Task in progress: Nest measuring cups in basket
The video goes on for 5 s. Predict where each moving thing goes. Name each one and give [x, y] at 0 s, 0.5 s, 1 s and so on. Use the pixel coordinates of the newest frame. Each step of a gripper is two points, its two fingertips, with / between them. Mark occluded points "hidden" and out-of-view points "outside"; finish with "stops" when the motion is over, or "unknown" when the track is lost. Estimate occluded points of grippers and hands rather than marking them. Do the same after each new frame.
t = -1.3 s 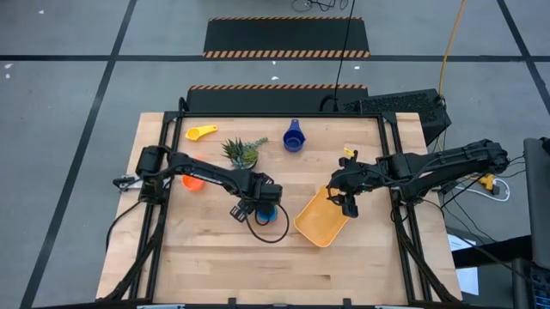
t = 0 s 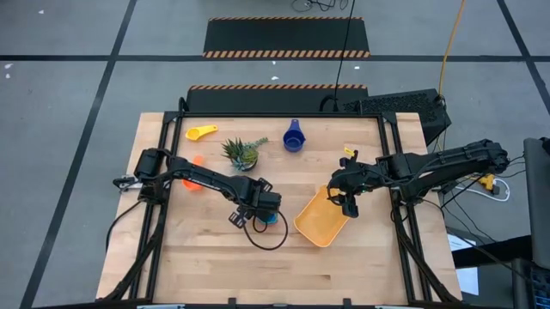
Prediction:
light blue measuring cup: [266, 210] hidden hidden hidden hidden [209, 174] hidden hidden [182, 179] [183, 181] [186, 183]
robot's left gripper: [257, 202]/[252, 209] [254, 199]/[249, 206] [242, 190]/[238, 198] [227, 176]/[224, 185] [204, 174]/[203, 183] [197, 167]/[195, 176] [189, 164]/[187, 173] [187, 161]/[187, 170] [172, 174]/[175, 182] [172, 179]/[176, 187] [177, 185]/[181, 193]
robot's right gripper: [327, 199]/[327, 189] [328, 199]/[328, 189] [331, 199]/[330, 189] [333, 199]/[334, 190] [334, 199]/[334, 190] [335, 199]/[335, 190] [319, 207]/[317, 196] [314, 212]/[312, 202] [318, 214]/[315, 204] [320, 214]/[318, 204] [322, 214]/[320, 204]

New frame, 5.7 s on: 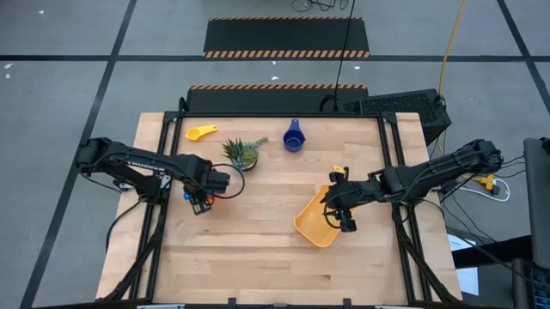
light blue measuring cup: [200, 188] [207, 191] [219, 195] [241, 201] [251, 201] [255, 206] [259, 210] [266, 209] [269, 210] stops
orange measuring cup: [211, 188] [219, 191] [233, 195] [250, 202] [268, 210] [274, 213] stops
robot's left gripper: [194, 189]/[197, 197] [200, 192]/[202, 200] [214, 196]/[216, 204] [231, 207]/[232, 215] [242, 202]/[243, 211] [249, 199]/[248, 208] [258, 196]/[252, 202] [270, 198]/[263, 200] [275, 200]/[267, 202] [278, 200]/[263, 203] [277, 189]/[261, 198]
robot's right gripper: [322, 213]/[320, 203] [327, 214]/[325, 203] [327, 215]/[326, 205] [330, 216]/[329, 206] [330, 216]/[328, 206] [330, 216]/[329, 206] [331, 214]/[329, 204] [330, 215]/[329, 204] [331, 220]/[330, 210] stops

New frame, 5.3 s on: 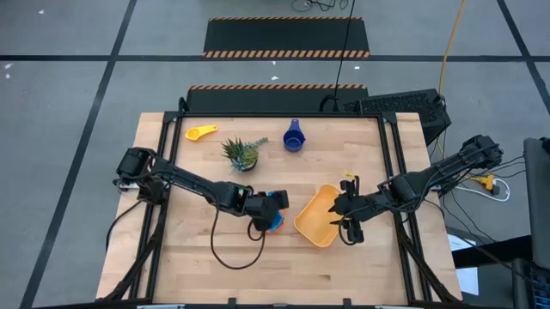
robot's left gripper: [287, 199]/[273, 200] [278, 191]/[265, 193] [264, 186]/[258, 199] [258, 184]/[258, 192] [260, 192]/[260, 192] [260, 190]/[260, 191] [258, 192]/[259, 192] [258, 193]/[258, 193] [261, 194]/[261, 195] [260, 198]/[260, 198] [266, 200]/[266, 201]
robot's right gripper: [330, 222]/[329, 212] [329, 222]/[328, 211] [309, 200]/[309, 189] [291, 193]/[291, 189] [289, 193]/[289, 193] [284, 199]/[284, 199] [287, 201]/[287, 201] [286, 206]/[286, 206] [283, 205]/[283, 205] [286, 206]/[286, 206] [281, 204]/[281, 204]

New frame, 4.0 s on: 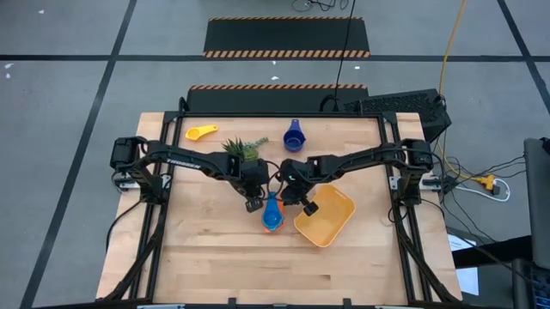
robot's left gripper: [261, 194]/[261, 195] [260, 198]/[260, 198] [266, 200]/[266, 201] [260, 200]/[260, 200] [263, 201]/[263, 201] [264, 200]/[264, 201] [263, 200]/[263, 200] [259, 186]/[259, 186] [258, 160]/[258, 161] [261, 136]/[261, 137] [234, 115]/[239, 118]
robot's right gripper: [283, 205]/[283, 205] [286, 206]/[286, 206] [281, 204]/[281, 204] [283, 197]/[283, 197] [282, 204]/[282, 204] [278, 206]/[278, 206] [280, 204]/[280, 204] [287, 177]/[287, 177] [291, 142]/[291, 142] [295, 136]/[295, 134] [293, 131]/[294, 123]

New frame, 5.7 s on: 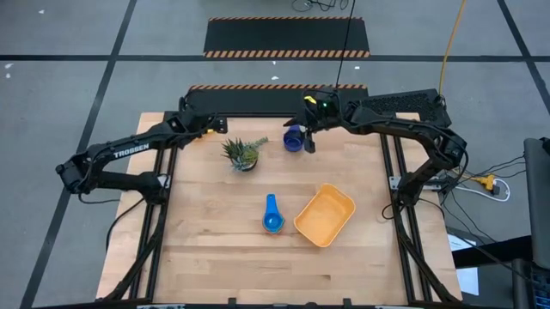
yellow measuring cup: [200, 132] [200, 132] [200, 132] [200, 132] [200, 132] hidden hidden hidden [207, 151] [208, 154] hidden
robot's left gripper: [208, 116]/[220, 117] [197, 114]/[209, 114] [195, 136]/[204, 137] [192, 140]/[201, 144] [190, 137]/[202, 145] [193, 140]/[203, 149] [196, 146]/[202, 152] [201, 150]/[201, 150] [206, 155]/[206, 155] [205, 154]/[206, 156] [201, 157]/[207, 166]
robot's right gripper: [283, 134]/[283, 125] [285, 123]/[286, 115] [286, 130]/[285, 122] [286, 131]/[285, 123] [285, 128]/[284, 120] [284, 129]/[283, 120] [281, 138]/[280, 129] [280, 148]/[278, 139] stops

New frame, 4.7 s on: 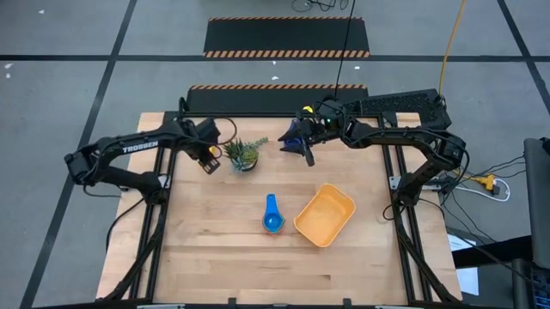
robot's left gripper: [205, 155]/[209, 160] [202, 157]/[207, 166] [201, 160]/[204, 163] [203, 163]/[203, 163] [220, 165]/[220, 165] [252, 187]/[253, 187] [272, 205]/[273, 206] [276, 218]/[276, 218] [277, 224]/[279, 224] [275, 222]/[282, 226] [254, 220]/[261, 225]
robot's right gripper: [279, 148]/[278, 140] [280, 150]/[278, 142] [281, 151]/[279, 143] [282, 153]/[280, 145] [281, 148]/[280, 140] [282, 144]/[281, 135] [295, 132]/[295, 124] [305, 117]/[306, 109] stops

